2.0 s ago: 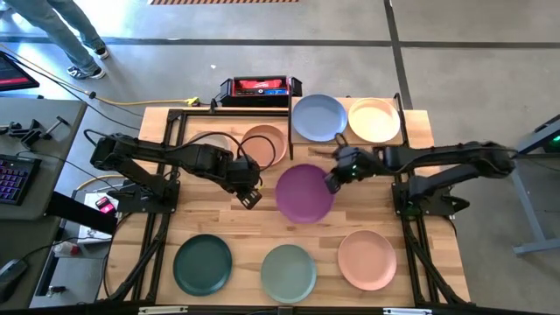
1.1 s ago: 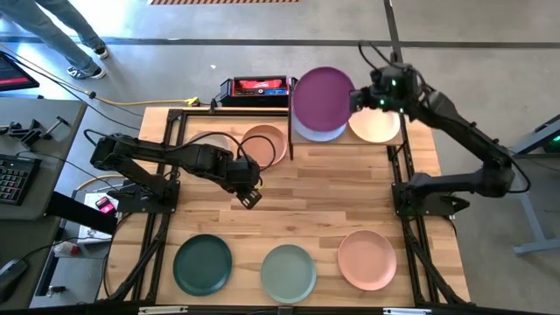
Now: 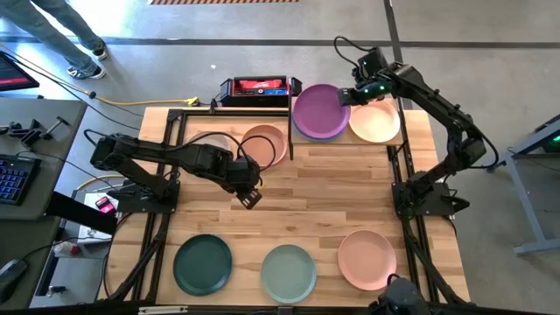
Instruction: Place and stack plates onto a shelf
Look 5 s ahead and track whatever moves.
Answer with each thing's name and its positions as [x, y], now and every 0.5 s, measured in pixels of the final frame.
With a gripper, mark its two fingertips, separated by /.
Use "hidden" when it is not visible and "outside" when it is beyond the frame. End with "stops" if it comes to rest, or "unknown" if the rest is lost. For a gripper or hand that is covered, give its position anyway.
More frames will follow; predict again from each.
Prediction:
dark green plate: [202, 264] [202, 264] [202, 264] [202, 264] [202, 264] [202, 264] [202, 264] [202, 264] [206, 267] [214, 265] [223, 258]
robot's left gripper: [246, 187]/[250, 192] [245, 187]/[250, 192] [246, 187]/[250, 192] [235, 205]/[239, 211] [225, 220]/[226, 228] [212, 230]/[212, 238] [211, 230]/[211, 238] [211, 232]/[210, 239] [211, 234]/[211, 239] stops
robot's right gripper: [345, 102]/[345, 102] [344, 102]/[345, 102] [342, 103]/[345, 102] [333, 114]/[335, 113] [329, 142]/[329, 141] [327, 162]/[327, 160] stops

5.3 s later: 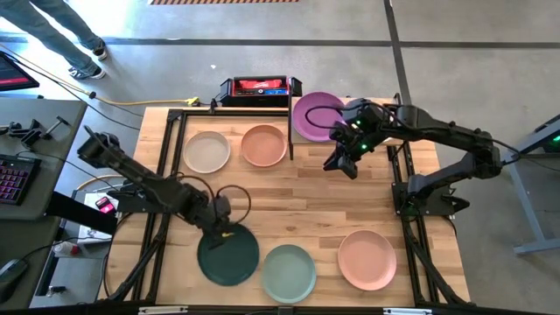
dark green plate: [228, 254] [254, 221] [270, 192] [275, 176] [277, 162] [278, 151] [281, 149] [284, 151] [287, 152] [289, 156] [296, 159]
robot's left gripper: [218, 226]/[218, 226] [236, 199]/[236, 199] [245, 171]/[245, 171] [249, 157]/[249, 157] [250, 149]/[250, 149] [250, 132]/[250, 132] [257, 137]/[257, 137] [259, 141]/[259, 141] [259, 141]/[259, 141] [262, 142]/[264, 143] [267, 141]/[272, 144]
robot's right gripper: [325, 169]/[325, 166] [323, 169]/[324, 166] [319, 161]/[321, 154] [309, 147]/[312, 139] [306, 141]/[309, 133] [308, 130]/[312, 122] [310, 132]/[313, 124] [309, 142]/[313, 135] [308, 141]/[309, 138] [310, 138]/[310, 138] [315, 139]/[315, 139]

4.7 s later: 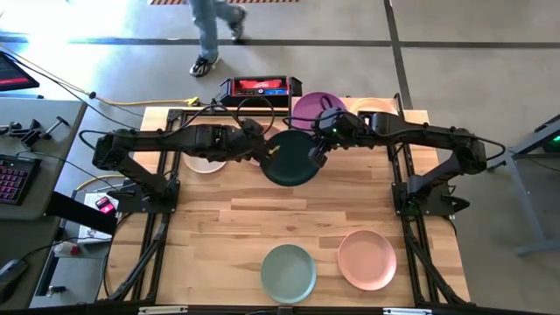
dark green plate: [291, 157] [300, 153] [315, 119] [317, 117] stops
robot's left gripper: [265, 144]/[268, 146] [266, 137]/[271, 140] [265, 136]/[271, 139] [265, 136]/[271, 139] [266, 137]/[271, 140] [265, 138]/[270, 142] [265, 138]/[270, 142] [263, 151]/[268, 155] [265, 189]/[268, 194] [247, 198]/[251, 204] [247, 200]/[251, 206]
robot's right gripper: [310, 139]/[310, 139] [320, 135]/[320, 135] [337, 101]/[337, 101] [346, 91]/[346, 91] [341, 100]/[341, 100] [341, 101]/[341, 101] [340, 101]/[344, 100] [339, 115]/[343, 113] [348, 164]/[350, 161] [358, 201]/[357, 195] [355, 229]/[354, 224]

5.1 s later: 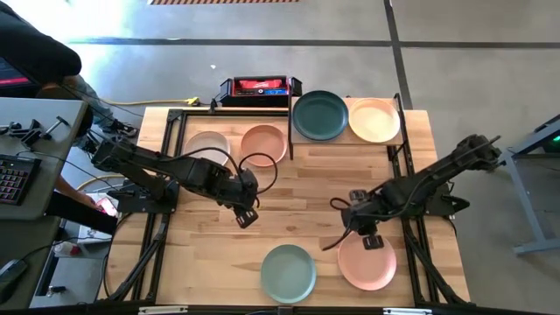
pink plate: [367, 260] [367, 260] [367, 260] [365, 262] [363, 264] [355, 262] [344, 243] [326, 210] [311, 134] [314, 111] [321, 105]
robot's left gripper: [247, 200]/[251, 205] [247, 199]/[251, 205] [247, 199]/[251, 205] [247, 199]/[251, 205] [248, 199]/[251, 205] [248, 197]/[251, 203] [245, 193]/[249, 199] [231, 174]/[235, 180] [222, 153]/[226, 159] [219, 142]/[223, 149] [221, 145]/[224, 151]
robot's right gripper: [355, 230]/[354, 225] [355, 234]/[354, 229] [355, 235]/[354, 230] [357, 236]/[356, 234] [355, 237]/[355, 237] [351, 235]/[351, 235] [342, 217]/[342, 217] [331, 186]/[331, 186] [329, 113]/[329, 113] [343, 88]/[343, 88] [344, 96]/[344, 96]

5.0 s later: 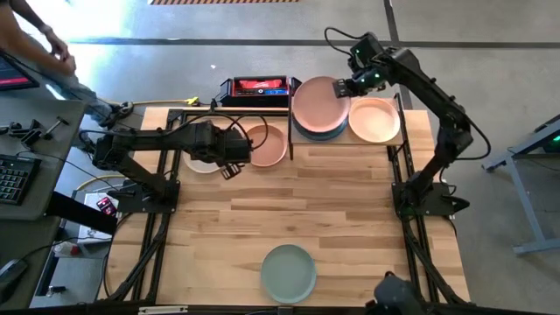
robot's left gripper: [221, 145]/[225, 151] [229, 145]/[233, 151] [231, 145]/[235, 151] [231, 145]/[236, 151] [232, 149]/[236, 154] [232, 149]/[236, 154] [232, 149]/[236, 154] [232, 148]/[236, 154] [232, 148]/[236, 154] [236, 147]/[240, 153] [243, 143]/[244, 149]
robot's right gripper: [344, 96]/[344, 96] [345, 95]/[345, 95] [345, 97]/[345, 97] [342, 102]/[342, 102] [341, 102]/[343, 102] [341, 104]/[345, 103] [346, 107]/[350, 106] [346, 112]/[350, 111] [343, 116]/[347, 115] [341, 102]/[345, 100] [343, 92]/[346, 89]

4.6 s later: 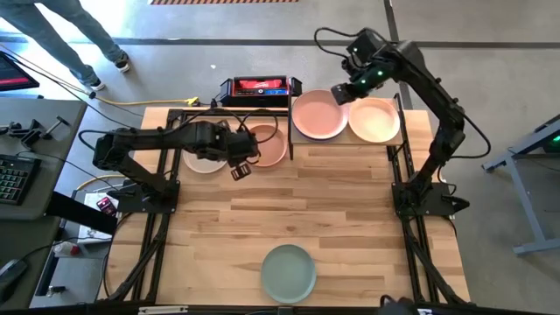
small salmon-pink dish: [263, 145] [263, 145] [263, 145] [263, 145] [263, 145] [263, 145] [263, 145] [263, 145] [256, 138] [248, 130] [248, 135]
robot's left gripper: [238, 146]/[241, 152] [245, 144]/[246, 150] [243, 157]/[243, 164] [236, 141]/[239, 146] [243, 125]/[247, 128] [244, 131]/[249, 134] [246, 136]/[250, 138] [247, 136]/[248, 137] [245, 127]/[245, 127] [228, 114]/[228, 114] [227, 118]/[227, 118]
robot's right gripper: [340, 100]/[344, 99] [343, 92]/[346, 89] [344, 91]/[346, 88] [344, 91]/[346, 88] [344, 92]/[346, 88] [344, 92]/[346, 88] [344, 92]/[346, 88] [343, 92]/[346, 88] [343, 92]/[346, 89] [338, 98]/[341, 95] [326, 113]/[330, 110]

